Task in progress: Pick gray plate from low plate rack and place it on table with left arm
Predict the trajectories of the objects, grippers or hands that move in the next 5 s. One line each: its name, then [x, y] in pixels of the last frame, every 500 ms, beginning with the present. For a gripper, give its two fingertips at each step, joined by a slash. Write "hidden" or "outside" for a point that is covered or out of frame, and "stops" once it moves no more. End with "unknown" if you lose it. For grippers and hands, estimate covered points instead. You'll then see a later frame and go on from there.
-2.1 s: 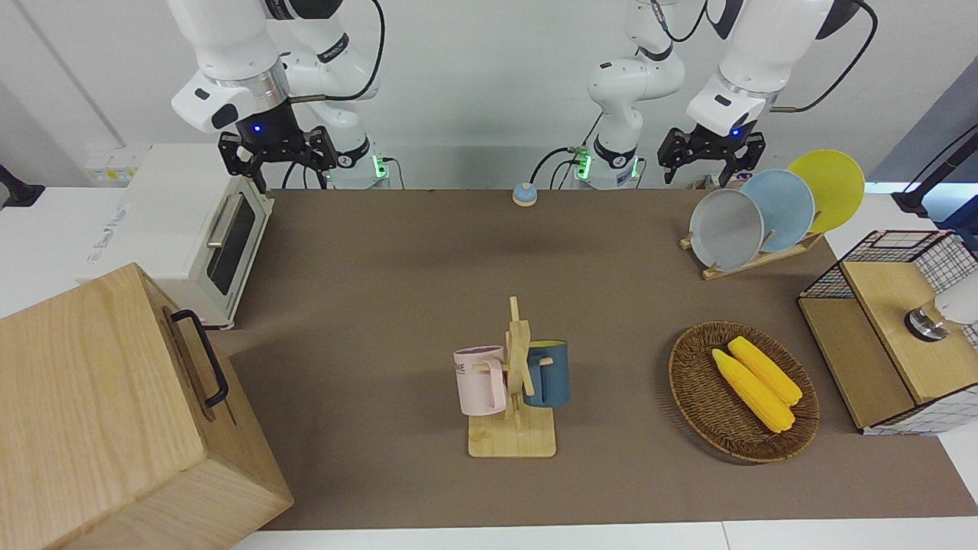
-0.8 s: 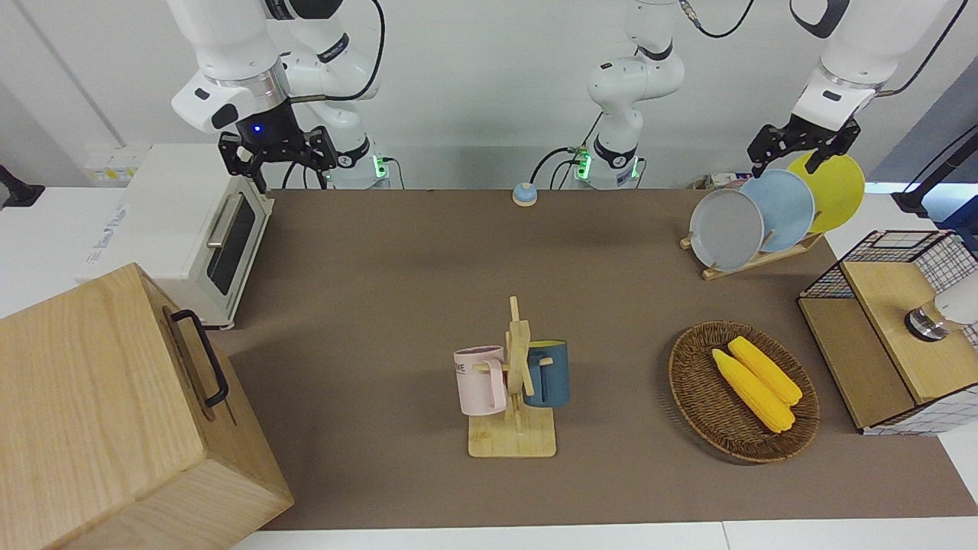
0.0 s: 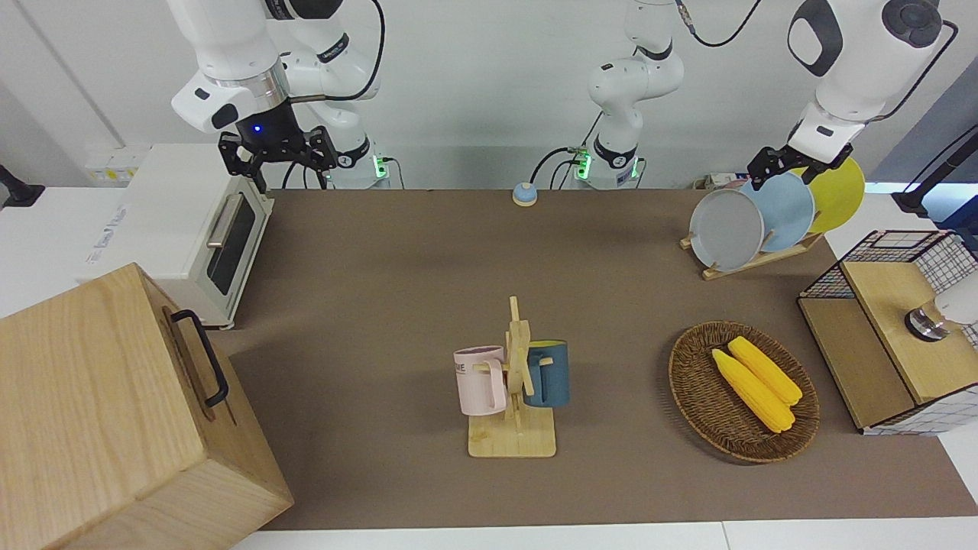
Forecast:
gray plate: [726, 229] [726, 229] [726, 229] [726, 229] [726, 229] [726, 227] [730, 210] [735, 185] [714, 172] [666, 175] [641, 191]
robot's left gripper: [757, 187]/[803, 180] [747, 202]/[792, 196] [738, 216]/[779, 210] [728, 226]/[767, 221] [740, 226]/[748, 225] [741, 225]/[744, 224] [745, 207]/[748, 206] [755, 175]/[758, 175] [731, 165]/[734, 164] [683, 171]/[686, 171] [657, 190]/[659, 190]

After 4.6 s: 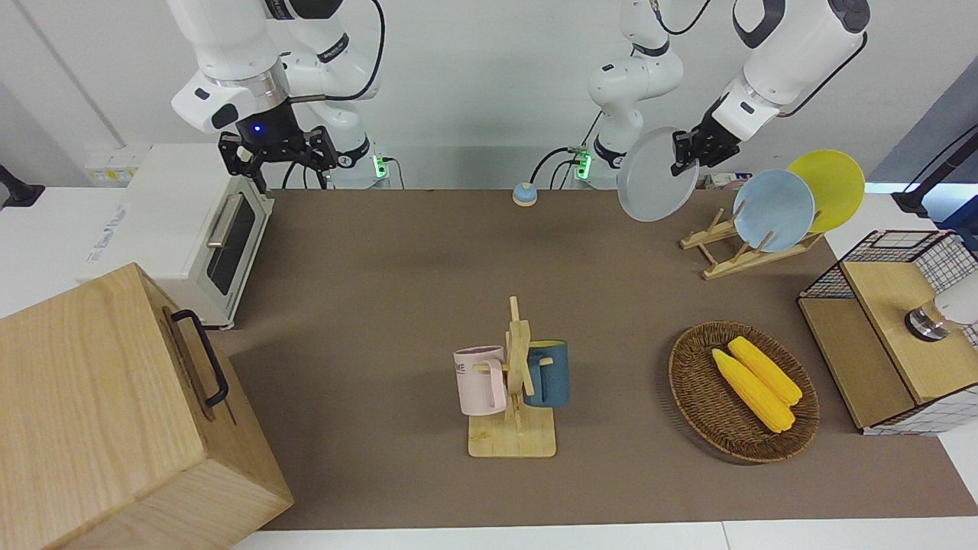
gray plate: [657, 176] [637, 194] [628, 212] [621, 226] [622, 235] [627, 242] [627, 248] stops
robot's left gripper: [675, 173]/[678, 173] [654, 194]/[657, 195] [648, 215]/[649, 217] [637, 232]/[638, 234] [634, 236]/[636, 238] [630, 226]/[654, 245] [651, 228]/[679, 246] [676, 207]/[710, 224] [716, 181]/[759, 191] [742, 165]/[791, 170] [737, 167]/[788, 169]

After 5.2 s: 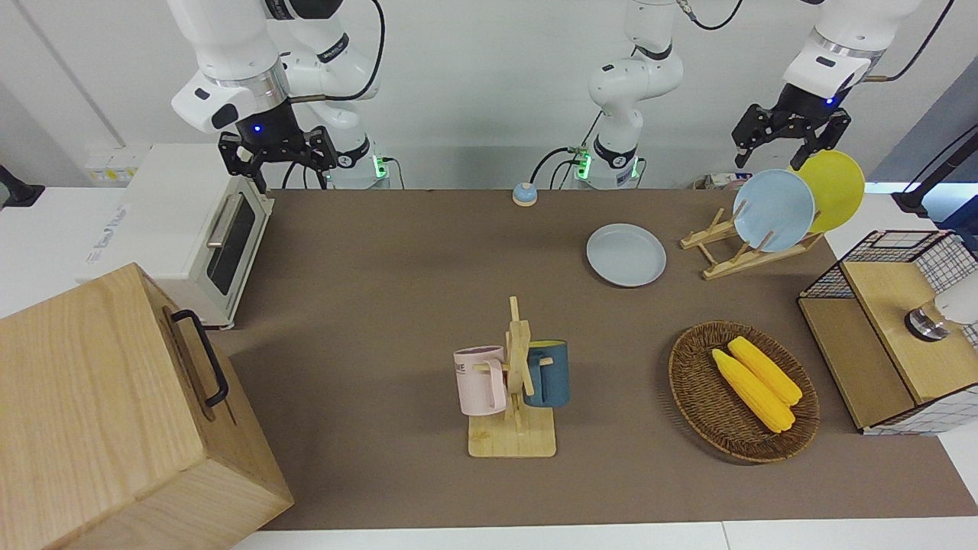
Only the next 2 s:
robot's left gripper: [741, 165]/[792, 167] [747, 165]/[797, 167] [735, 183]/[786, 187] stops

